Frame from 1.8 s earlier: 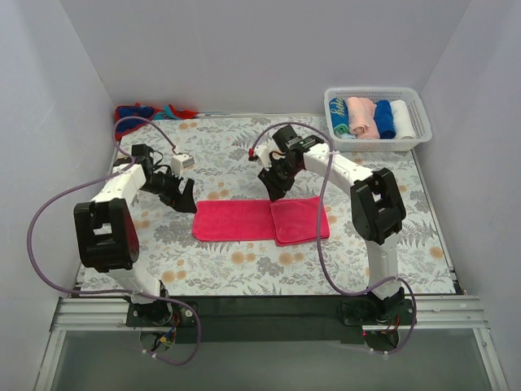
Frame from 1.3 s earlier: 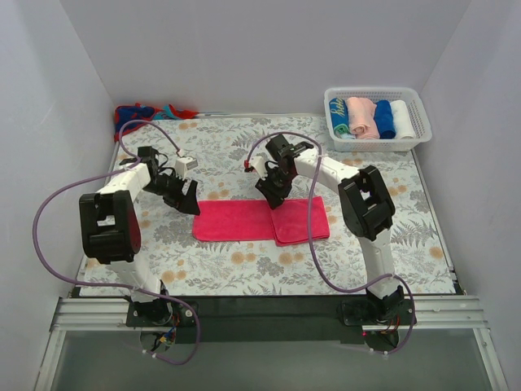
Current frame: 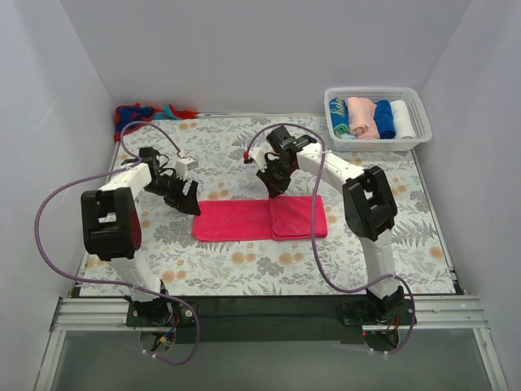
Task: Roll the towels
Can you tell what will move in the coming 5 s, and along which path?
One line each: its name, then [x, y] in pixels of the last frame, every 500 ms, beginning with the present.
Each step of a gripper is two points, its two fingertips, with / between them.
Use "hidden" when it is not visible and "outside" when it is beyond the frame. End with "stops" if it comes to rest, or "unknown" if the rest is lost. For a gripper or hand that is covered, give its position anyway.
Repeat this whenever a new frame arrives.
hot pink towel: [261, 219] [261, 219] [261, 218] [259, 209] [253, 196] [251, 196] [249, 195] [248, 194] [245, 191] [247, 195] [259, 216]
robot's left gripper: [189, 206]/[201, 213] [191, 207]/[202, 214] [198, 226]/[203, 229] [202, 198]/[205, 199] [205, 170]/[213, 175] [216, 184]/[222, 187] [221, 164]/[229, 169] [230, 193]/[233, 205] [250, 241]/[249, 253] [251, 246]/[251, 250] [252, 266]/[251, 269]
robot's right gripper: [271, 197]/[272, 196] [274, 200]/[279, 192] [312, 222]/[314, 219] [299, 241]/[304, 234] [305, 201]/[311, 196] [303, 220]/[305, 219] [286, 253]/[291, 249] [281, 202]/[285, 198] [260, 220]/[264, 218] [262, 223]/[265, 220] [272, 239]/[277, 235]

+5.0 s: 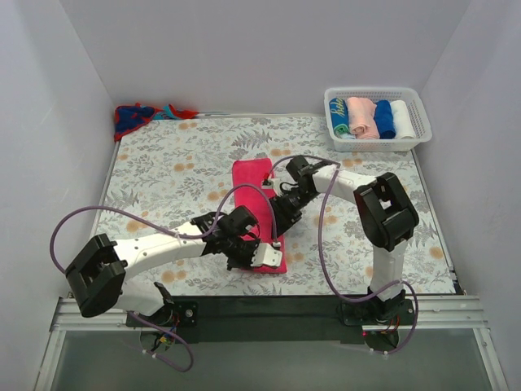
hot pink towel: [259, 216] [258, 211] [257, 207] [257, 206] [256, 205] [256, 204] [258, 207] [259, 209] stops
robot's left gripper: [252, 267]/[252, 270] [256, 240]/[256, 243] [248, 224]/[248, 226] [247, 223]/[248, 225] [241, 209]/[245, 225] [254, 235]/[252, 256] [258, 240]/[257, 251] [261, 246]/[260, 251] [260, 244]/[260, 247] stops
robot's right gripper: [272, 237]/[278, 233] [284, 208]/[293, 201] [285, 209]/[292, 203] [273, 218]/[276, 215] [274, 234]/[277, 233] [274, 234]/[276, 234] [274, 234]/[276, 234] [299, 194]/[307, 189] [299, 199]/[310, 179] [273, 245]/[274, 224] [265, 249]/[264, 243]

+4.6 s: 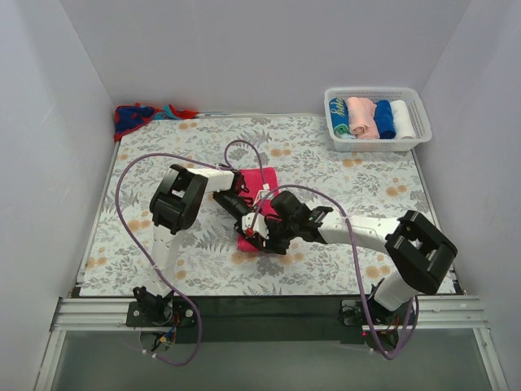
hot pink towel: [260, 210] [260, 212] [260, 213] [260, 214] [261, 214] [262, 214] [262, 215] [259, 217] [255, 220] [251, 223] [247, 229]
robot's left gripper: [259, 247]/[259, 248] [243, 234]/[244, 237] [226, 215]/[228, 231] [248, 237]/[245, 254] [257, 241]/[255, 249] [260, 246]/[258, 251] [262, 243]/[261, 246] [261, 246]/[260, 247] [258, 246]/[258, 247] [231, 214]/[233, 220] [186, 170]/[202, 195]
robot's right gripper: [265, 250]/[265, 237] [262, 249]/[262, 247] [258, 250]/[258, 249] [259, 248]/[259, 248] [260, 248]/[260, 248] [284, 214]/[288, 211] [301, 224]/[306, 211] [273, 246]/[273, 227] [267, 250]/[267, 245] [259, 251]/[259, 249] [252, 256]/[252, 255]

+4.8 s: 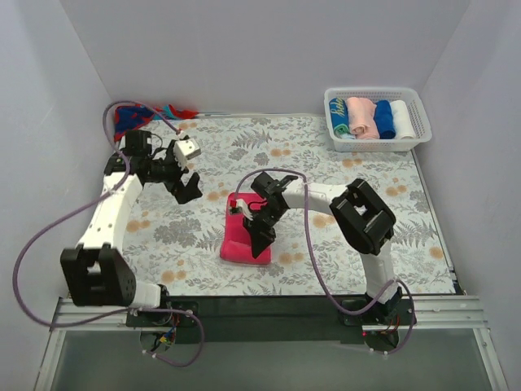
robot's left gripper: [189, 171]/[203, 194] [212, 213]/[215, 245] [244, 239]/[238, 261] [245, 248]/[242, 257] [244, 248]/[243, 254] [245, 245]/[245, 248] [246, 245]/[246, 245] [246, 245]/[246, 246] [235, 209]/[236, 218] [215, 203]/[217, 227] [244, 234]/[237, 259]
robot's right gripper: [253, 256]/[253, 254] [252, 253]/[252, 253] [252, 253]/[252, 254] [252, 252]/[253, 253] [263, 237]/[268, 238] [289, 215]/[296, 205] [262, 254]/[262, 228] [258, 246]/[257, 242] [259, 245]/[259, 242] [255, 247]/[255, 246] [253, 249]/[253, 249]

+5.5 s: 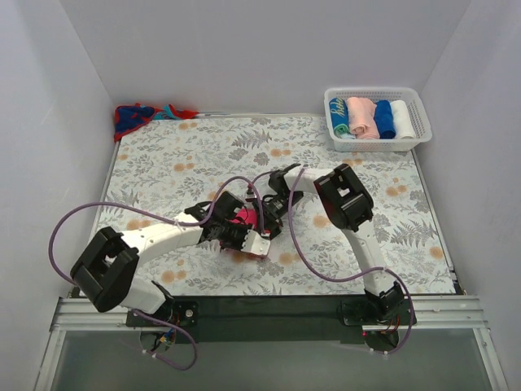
hot pink towel: [247, 229] [247, 230] [247, 230] [247, 230] [248, 230] [248, 232] [246, 235] [247, 236] [251, 236] [254, 234] [253, 243]
robot's left gripper: [247, 242]/[245, 248] [248, 236]/[247, 240] [249, 233]/[249, 234] [249, 232]/[249, 232] [247, 226]/[247, 229] [214, 193]/[217, 207] [236, 225]/[233, 249] [246, 230]/[242, 243] [250, 234]/[248, 241] [254, 234]/[253, 237] [254, 241]/[253, 243]
robot's right gripper: [256, 242]/[260, 245] [287, 211]/[296, 208] [267, 230]/[272, 211] [257, 241]/[257, 226] [256, 232]/[256, 230] [256, 238]/[256, 237] [255, 236]/[256, 236] [255, 237]/[255, 237] [278, 224]/[283, 219] [280, 225]/[286, 204] [263, 252]/[265, 226]

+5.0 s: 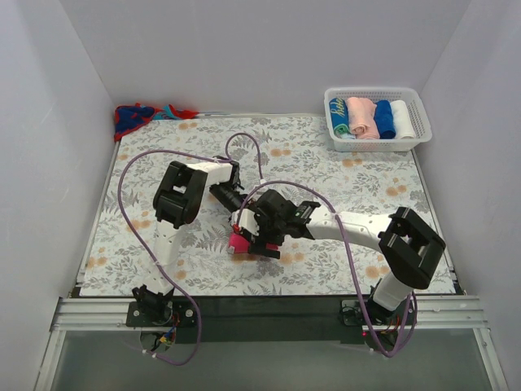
hot pink towel: [253, 243] [257, 245] [271, 232] [334, 164] [414, 108] [395, 109] [381, 115] [380, 119] stops
robot's left gripper: [254, 241]/[253, 243] [253, 243]/[253, 244] [243, 213]/[243, 223] [234, 159]/[242, 179] [229, 164]/[240, 183] [224, 174]/[236, 193] [223, 176]/[235, 195] [222, 178]/[234, 197] [212, 169]/[227, 185] [170, 128]/[193, 139] [139, 129]/[159, 134]
robot's right gripper: [263, 252]/[265, 226] [263, 248]/[263, 237] [278, 249]/[278, 241] [334, 173]/[340, 169] [414, 119]/[423, 119] [397, 122]/[406, 121] [379, 126]/[387, 124] [377, 130]/[390, 129] [371, 128]/[395, 126] [373, 106]/[403, 100] [351, 152]/[377, 142]

